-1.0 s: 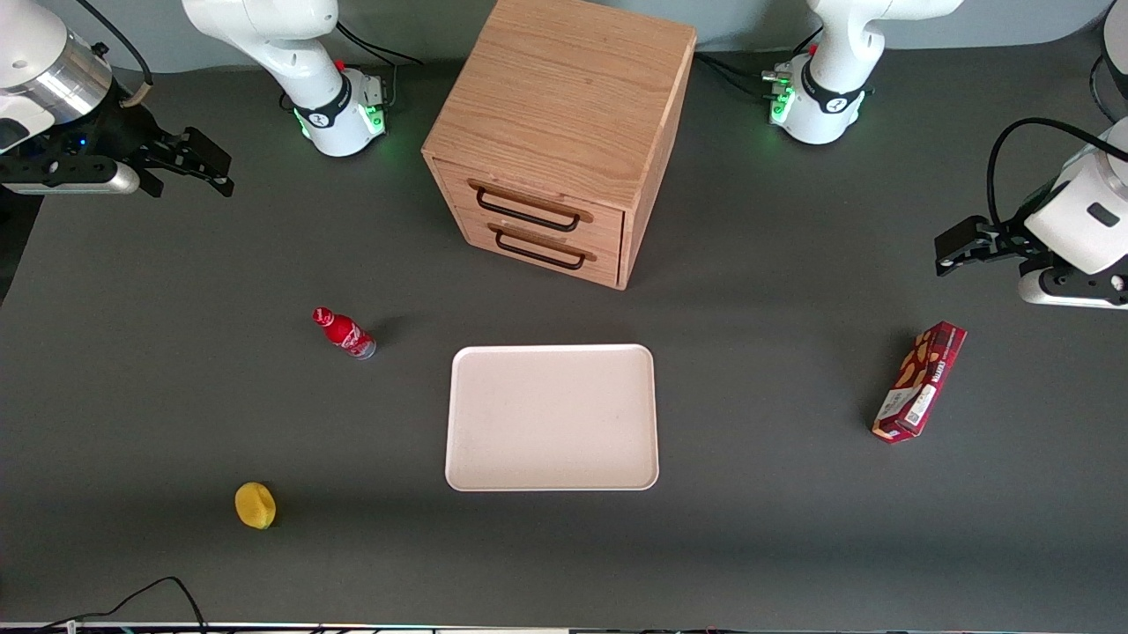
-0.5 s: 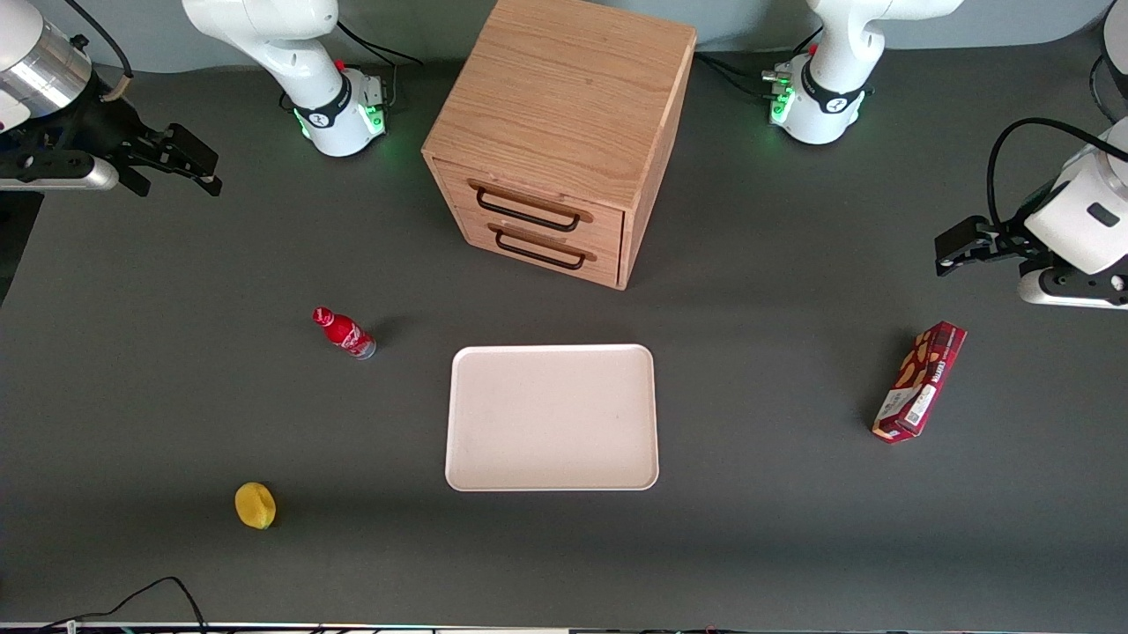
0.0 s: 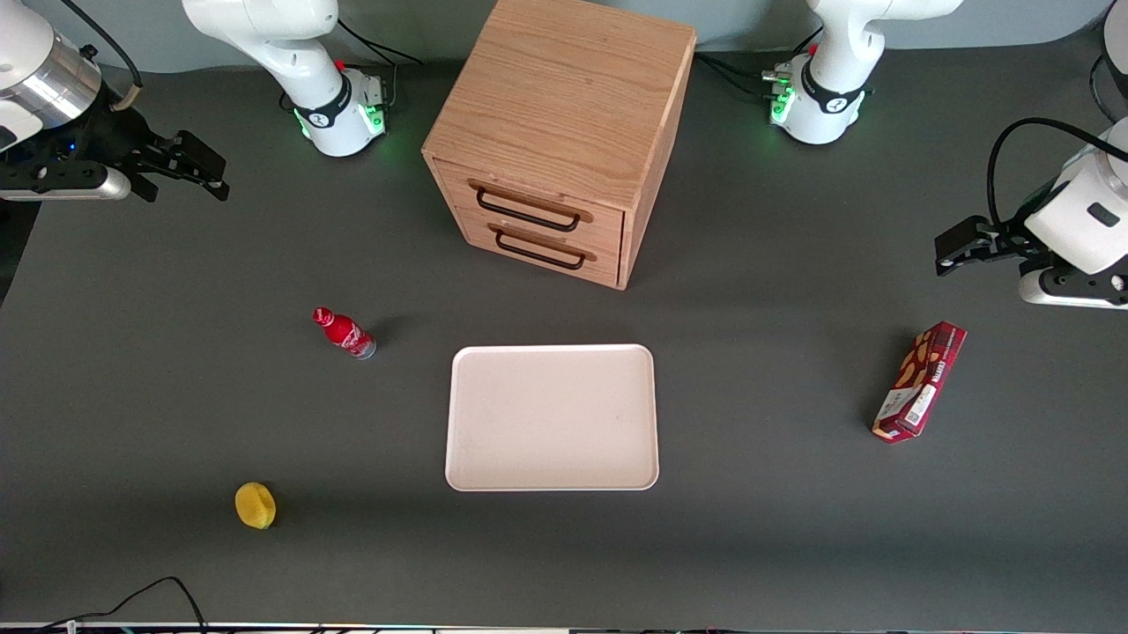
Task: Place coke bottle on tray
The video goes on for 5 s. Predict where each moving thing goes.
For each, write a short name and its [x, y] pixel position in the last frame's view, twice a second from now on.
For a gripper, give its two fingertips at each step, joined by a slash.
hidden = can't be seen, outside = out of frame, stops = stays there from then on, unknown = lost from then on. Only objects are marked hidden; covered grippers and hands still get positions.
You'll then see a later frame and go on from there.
red coke bottle: [347, 335] [347, 335] [347, 335] [347, 335] [346, 334] [341, 332] [340, 319] [351, 317] [408, 375] [465, 433] [468, 439]
gripper: [159, 196]/[224, 195] [174, 219]/[239, 217] [278, 319]/[330, 320] [306, 323]/[355, 324] [319, 325]/[349, 325] [320, 325]/[337, 325] [271, 301]/[291, 301] [321, 307]/[342, 309] [409, 405]/[427, 410] [434, 426]/[451, 432] [440, 433]/[457, 440]

